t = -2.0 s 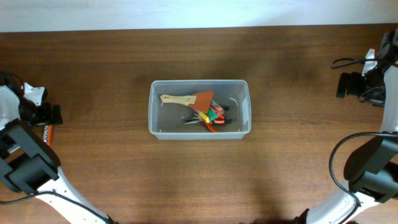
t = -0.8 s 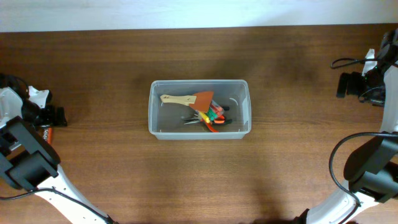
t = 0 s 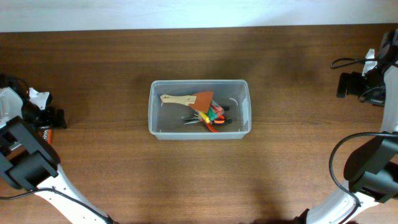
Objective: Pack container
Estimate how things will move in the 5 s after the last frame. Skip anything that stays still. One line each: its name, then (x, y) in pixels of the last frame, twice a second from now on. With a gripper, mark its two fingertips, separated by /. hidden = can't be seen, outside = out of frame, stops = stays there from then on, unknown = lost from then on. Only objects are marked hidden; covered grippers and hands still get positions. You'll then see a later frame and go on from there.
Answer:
orange socket rail: (48, 128) (48, 128) (48, 128) (46, 123) (46, 92) (107, 53) (194, 69) (190, 92) (185, 111) (184, 114) (183, 120)
robot's left gripper: (36, 131)/(64, 128) (41, 131)/(60, 128) (46, 130)/(54, 129) (45, 126)/(49, 125) (39, 87)/(42, 87) (117, 49)/(120, 50) (196, 70)/(198, 73) (189, 101)/(190, 103) (186, 112)/(187, 114) (184, 111)/(187, 116) (181, 108)/(187, 116)

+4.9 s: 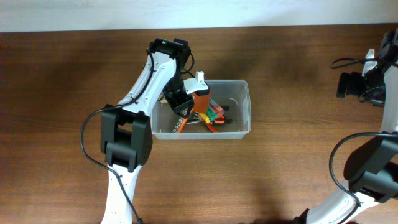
robot's left gripper: (182, 110)/(187, 117) (174, 66)/(188, 80) (117, 36)/(148, 50) (92, 97)/(133, 113) (100, 148)/(140, 158) (109, 160)/(141, 155) (100, 144)/(133, 139) (99, 143)/(131, 139) (98, 146)/(131, 142) (95, 147)/(127, 142) (95, 146)/(128, 142)

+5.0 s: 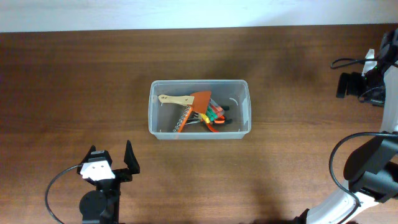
robot's right gripper: (339, 96)/(372, 103) (339, 96)/(372, 103) (339, 96)/(372, 103) (354, 48)/(391, 55) (321, 68)/(366, 69) (308, 116)/(354, 111) (290, 132)/(331, 125) (281, 133)/(317, 127) (277, 135)/(312, 129) (274, 138)/(307, 132) (273, 140)/(305, 134)

